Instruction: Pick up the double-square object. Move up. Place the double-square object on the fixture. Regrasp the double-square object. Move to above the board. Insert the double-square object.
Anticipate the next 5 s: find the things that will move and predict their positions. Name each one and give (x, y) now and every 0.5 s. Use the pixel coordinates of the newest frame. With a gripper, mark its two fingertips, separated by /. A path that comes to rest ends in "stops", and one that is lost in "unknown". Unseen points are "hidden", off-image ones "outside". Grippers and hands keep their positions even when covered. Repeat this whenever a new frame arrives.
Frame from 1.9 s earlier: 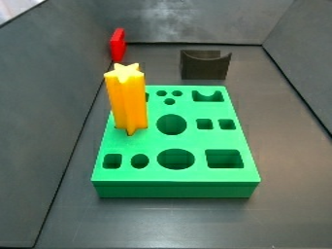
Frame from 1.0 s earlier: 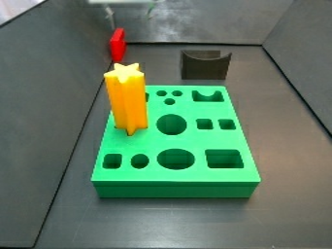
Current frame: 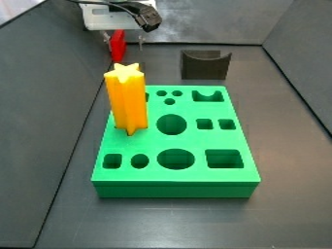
red double-square peg: (118, 45) (118, 45) (122, 45) (126, 45) (127, 38) (126, 26) (124, 10) (123, 2) (129, 1) (144, 2) (160, 3)
gripper: (140, 50)/(114, 51) (140, 50)/(114, 51) (133, 51)/(122, 51) (135, 51)/(123, 51) (136, 44)/(123, 45) (134, 31)/(122, 32) (134, 16)/(120, 17) outside outside (154, 1)/(137, 1) (173, 3)/(155, 3)

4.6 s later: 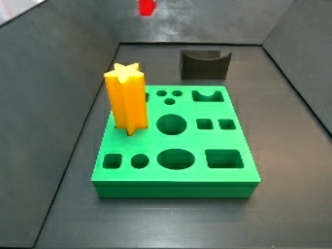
red double-square peg: (147, 3) (164, 4) (180, 5) (195, 6) (207, 12) (206, 30) (206, 46) stops
gripper: (158, 2)/(141, 2) (175, 3)/(158, 3) (193, 6)/(176, 7) (206, 6)/(189, 7) (220, 8)/(204, 8) (216, 35)/(201, 35) (216, 50)/(202, 49) (216, 50)/(202, 49) (228, 37)/(196, 36) (234, 9)/(199, 7) (239, 2)/outside

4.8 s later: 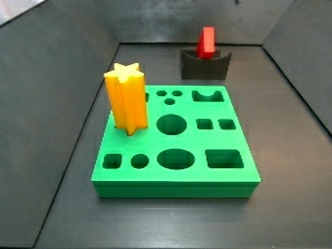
gripper: (238, 2)/outside (238, 2)/outside (236, 3)/outside (235, 1)/outside outside outside outside (224, 20)/(191, 19) (220, 41)/(189, 42) (219, 55)/(189, 56) (212, 59)/(194, 59)

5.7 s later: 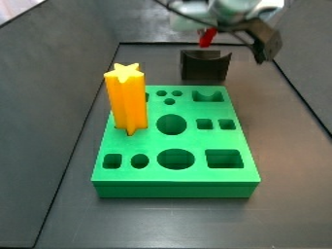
red double-square peg: (211, 27) (213, 5) hidden hidden hidden hidden hidden (191, 3) (210, 34) (213, 52) (219, 66)
gripper: (214, 36)/(200, 37) (218, 11)/(203, 12) outside outside outside outside outside outside (223, 45)/(195, 40) (216, 71)/(194, 63) (220, 82)/(202, 73)

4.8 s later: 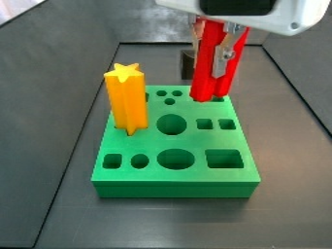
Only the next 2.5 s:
red double-square peg: (218, 59) (220, 76) (226, 88) (230, 99) (233, 108) (234, 113)
green board with shaped holes: (174, 139) (174, 139) (174, 139) (175, 141) (179, 149) (182, 153)
yellow star peg: (127, 99) (127, 99) (127, 99) (127, 100) (130, 105) (132, 108)
gripper: (221, 76)/(201, 68) (218, 94)/(205, 83) (220, 103)/(212, 92) (219, 110)/(214, 98) (216, 122)/(211, 109) (225, 142)/(222, 127)

